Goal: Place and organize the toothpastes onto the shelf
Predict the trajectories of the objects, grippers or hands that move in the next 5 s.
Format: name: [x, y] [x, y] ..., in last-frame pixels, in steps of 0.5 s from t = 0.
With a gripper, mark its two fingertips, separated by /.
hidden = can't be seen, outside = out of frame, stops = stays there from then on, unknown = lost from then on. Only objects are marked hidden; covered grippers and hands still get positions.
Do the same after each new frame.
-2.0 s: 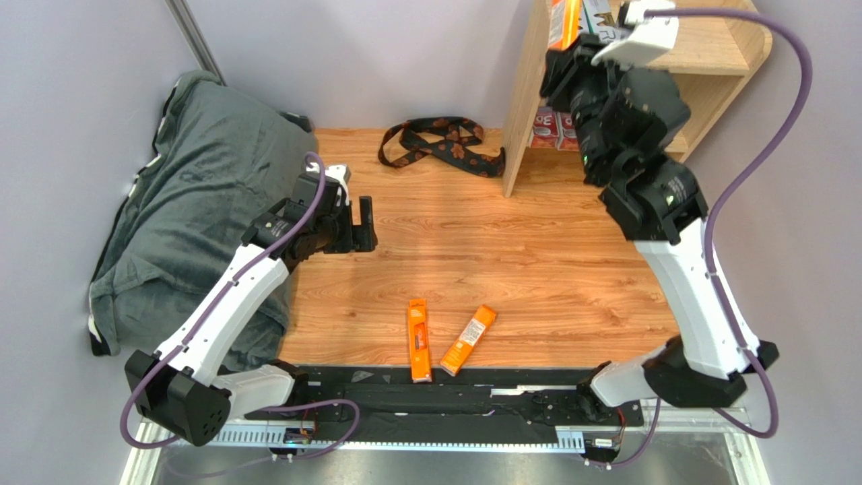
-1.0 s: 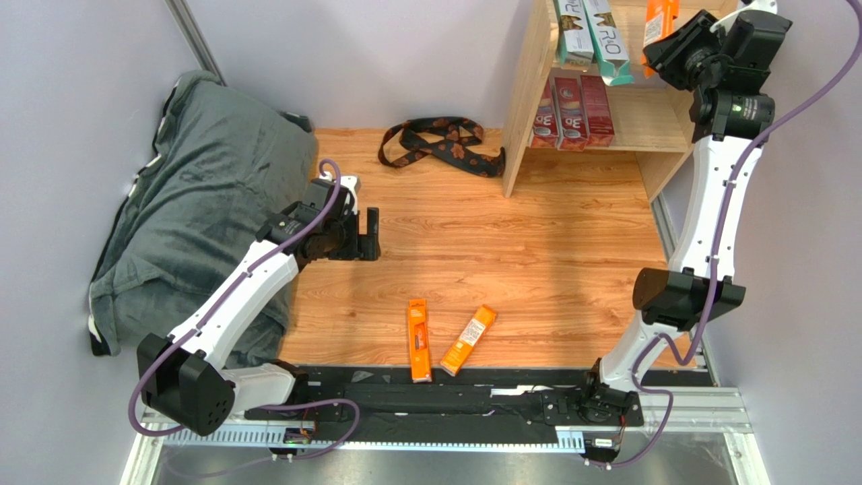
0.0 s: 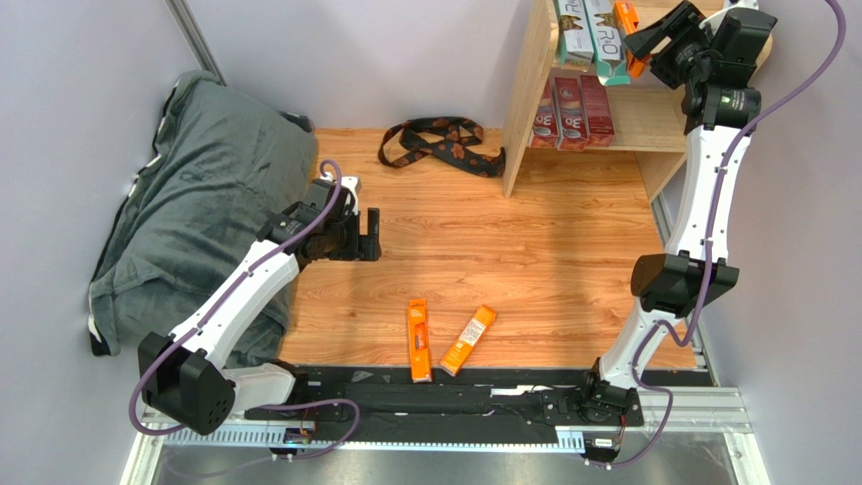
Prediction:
orange toothpaste box: [419, 341] [419, 341] [419, 341] [419, 341] [419, 341] [421, 341] [419, 324] [405, 277] [403, 260] [405, 259] [411, 262]
robot's left gripper: [343, 252]/[379, 253] [352, 258]/[387, 260] [375, 297]/[408, 302] [390, 320]/[423, 325] [398, 333]/[429, 339] [418, 333]/[435, 337] [416, 328]/[428, 331] [398, 266]/[409, 264] [400, 256]/[409, 252] [401, 254]/[409, 249] [393, 254]/[412, 245]
robot's right gripper: [632, 38]/[653, 56] [659, 30]/[689, 54] [606, 155]/[636, 171] [554, 258]/[578, 272] [548, 274]/[571, 288] [542, 277]/[565, 291] [513, 284]/[538, 293] [436, 299]/[466, 296] [393, 294]/[420, 289] [400, 294]/[415, 291] [408, 297]/[420, 295]

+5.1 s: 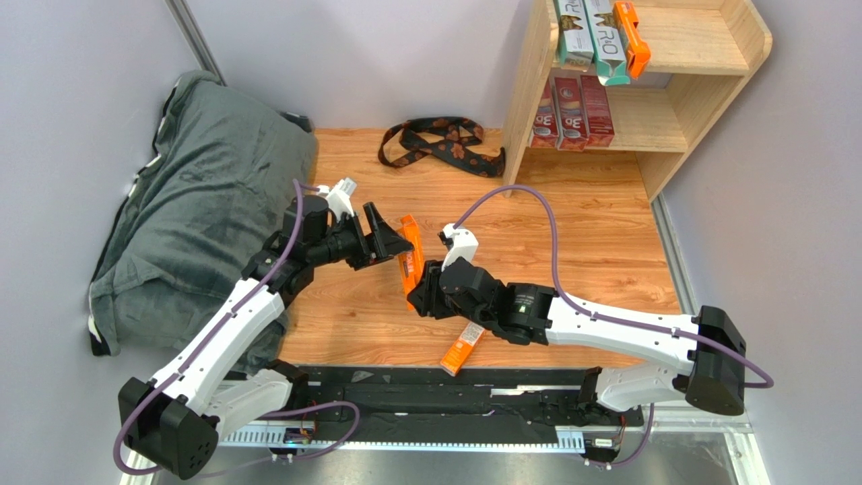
orange toothpaste box: [412, 263] [436, 249] [470, 187] [552, 76] [652, 21] [688, 26] [679, 26] [660, 34] [645, 32] stops
robot's left gripper: [392, 254]/[412, 245] [349, 234]/[381, 232] [333, 245]/[368, 244] [335, 254]/[370, 254] [337, 258]/[371, 258] [340, 264]/[374, 265] [346, 265]/[378, 267] [349, 266]/[381, 268] [350, 267]/[382, 268] [350, 267]/[382, 268] [371, 269]/[402, 277]
robot's right gripper: [410, 297]/[422, 295] [430, 282]/[442, 281] [450, 238]/[463, 237] [524, 102]/[540, 104] [638, 42]/[656, 49] [671, 51]/[684, 60] [674, 40]/[686, 50] [665, 45]/[676, 54] [651, 41]/[665, 52] [659, 29]/[689, 53] [659, 26]/[692, 50]

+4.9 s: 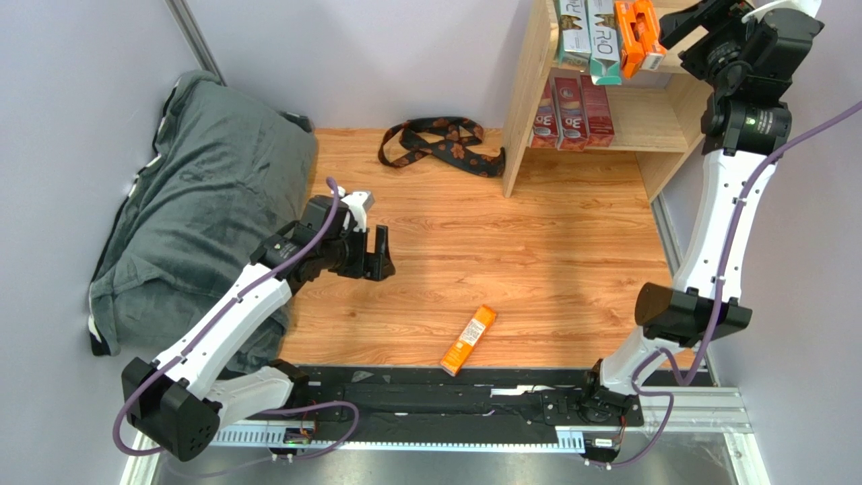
orange toothpaste box: [467, 339] [467, 339] [467, 339] [467, 339] [467, 339] [467, 339] [464, 335] [420, 281] [396, 258] stops
robot's left gripper: [363, 266]/[394, 271] [402, 294]/[431, 309] [420, 311]/[447, 329] [436, 325]/[464, 346] [464, 320]/[491, 341] [466, 325]/[480, 338] [464, 324]/[477, 335] [436, 267]/[450, 272] [392, 248]/[405, 245] stops
robot's right gripper: [667, 18]/[699, 43] [586, 122]/[622, 136] [550, 245]/[581, 255] [548, 279]/[577, 292] [544, 282]/[572, 295] [545, 284]/[572, 297] [545, 286]/[572, 299] [533, 280]/[559, 292] [436, 287]/[467, 285] [389, 275]/[414, 273] [382, 291]/[397, 289]

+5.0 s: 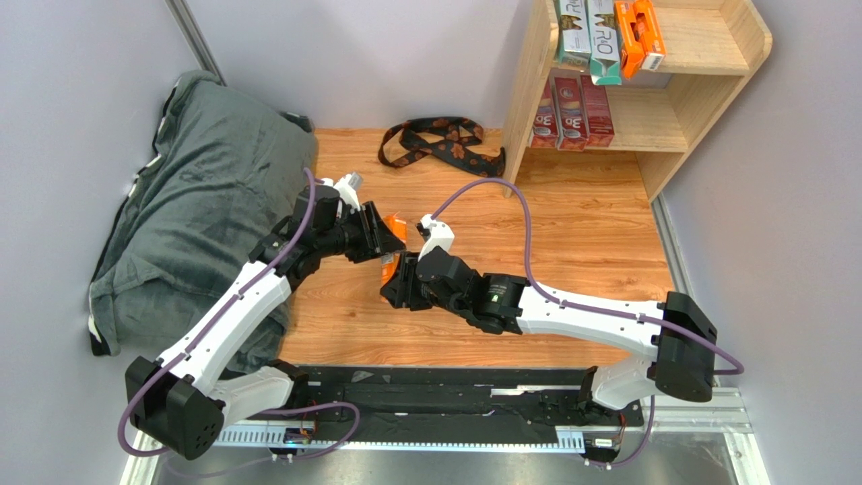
orange toothpaste box: [393, 257] [399, 254] [426, 251] [490, 239] [520, 152] [612, 32] [710, 31] [719, 26] [707, 31] [685, 30] [674, 34]
robot's left gripper: [392, 249]/[404, 245] [386, 248]/[407, 241] [370, 244]/[398, 241] [366, 247]/[395, 246] [368, 249]/[397, 248] [370, 252]/[399, 252] [368, 271]/[398, 272] [373, 274]/[403, 275] stops
robot's right gripper: [383, 291]/[397, 290] [390, 287]/[402, 287] [408, 284]/[421, 284] [484, 272]/[497, 273] [500, 207]/[515, 208] [583, 67]/[598, 73] [677, 57]/[688, 66] [688, 51]/[697, 61] [679, 54]/[687, 64] [669, 44]/[680, 56] [671, 34]/[690, 54]

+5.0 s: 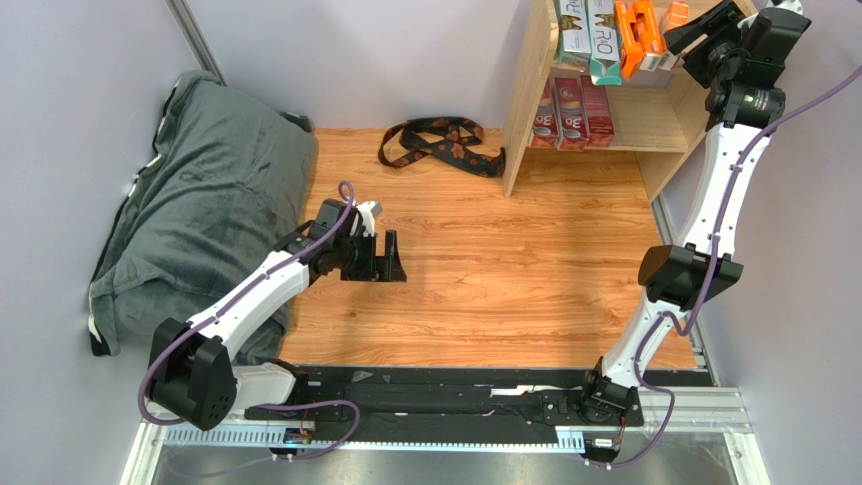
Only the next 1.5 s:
robot's left gripper: [374, 277]/[405, 278] [372, 275]/[403, 277] [359, 231]/[392, 238] [343, 228]/[377, 238]
robot's right gripper: [671, 34]/[690, 54] [675, 35]/[701, 62] [646, 130]/[685, 152] [625, 190]/[665, 210]

